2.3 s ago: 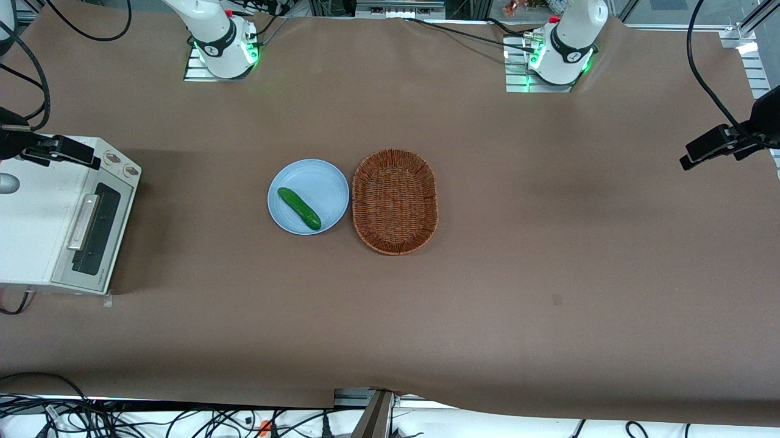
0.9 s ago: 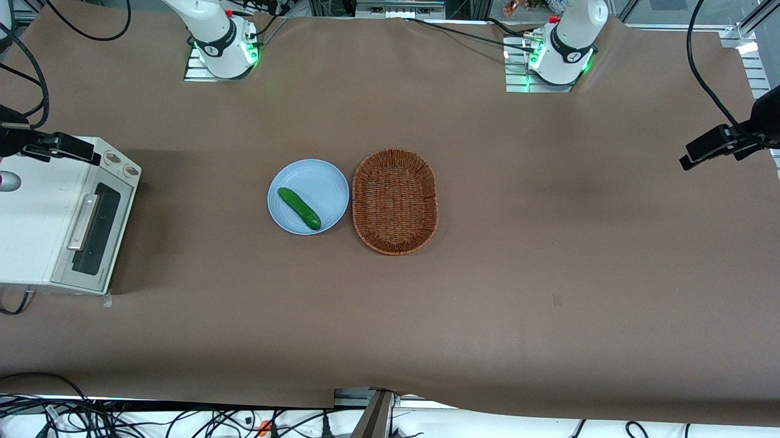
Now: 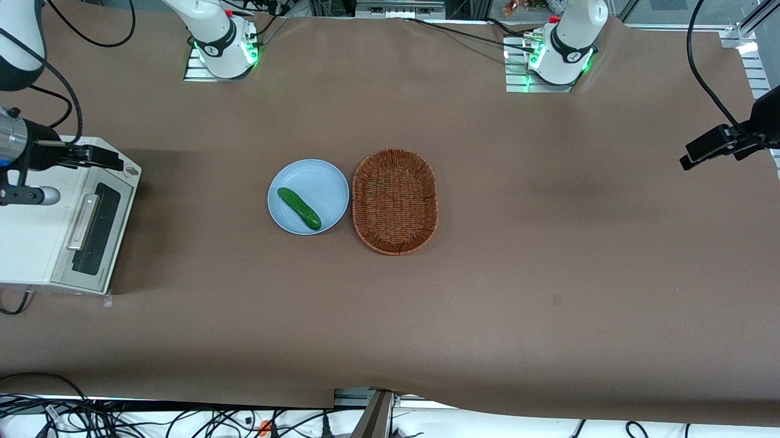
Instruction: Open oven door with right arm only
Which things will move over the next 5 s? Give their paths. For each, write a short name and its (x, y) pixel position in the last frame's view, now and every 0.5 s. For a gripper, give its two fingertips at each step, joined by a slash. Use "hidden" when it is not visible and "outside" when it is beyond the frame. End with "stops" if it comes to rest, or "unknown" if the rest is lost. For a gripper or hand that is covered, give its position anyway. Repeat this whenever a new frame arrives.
gripper: (81, 165)/(121, 167) (103, 172)/(133, 172) (124, 176)/(129, 175) (146, 188)/(146, 188) (145, 201)/(145, 201) (115, 197)/(115, 196) (91, 197)/(91, 197) (81, 203)/(82, 203) (81, 204)/(82, 204) (86, 208)/(86, 208) (99, 211)/(100, 211)

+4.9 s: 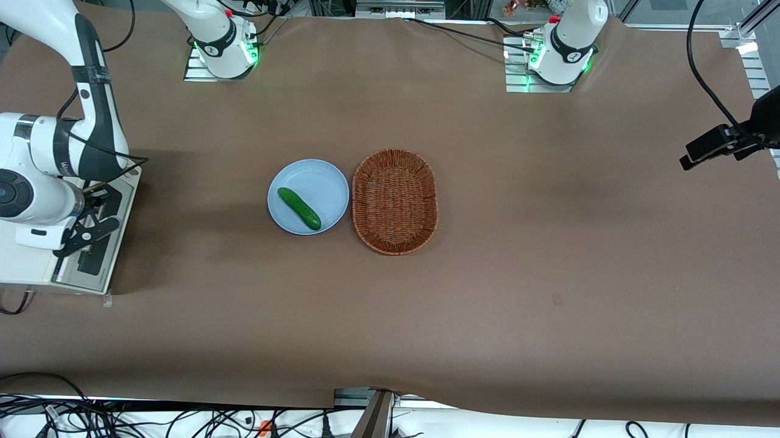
toaster oven door: (96, 231) (107, 231) (121, 233) (135, 237) (143, 240) stops
gripper: (95, 210)/(95, 210) (113, 214)/(113, 214) (139, 220)/(140, 220) (169, 229)/(169, 229) (183, 234)/(183, 234) (188, 233)/(188, 233) (196, 228)/(197, 228) (201, 226)/(201, 226) (167, 234)/(187, 230) (123, 224)/(157, 217) (72, 204)/(114, 199)

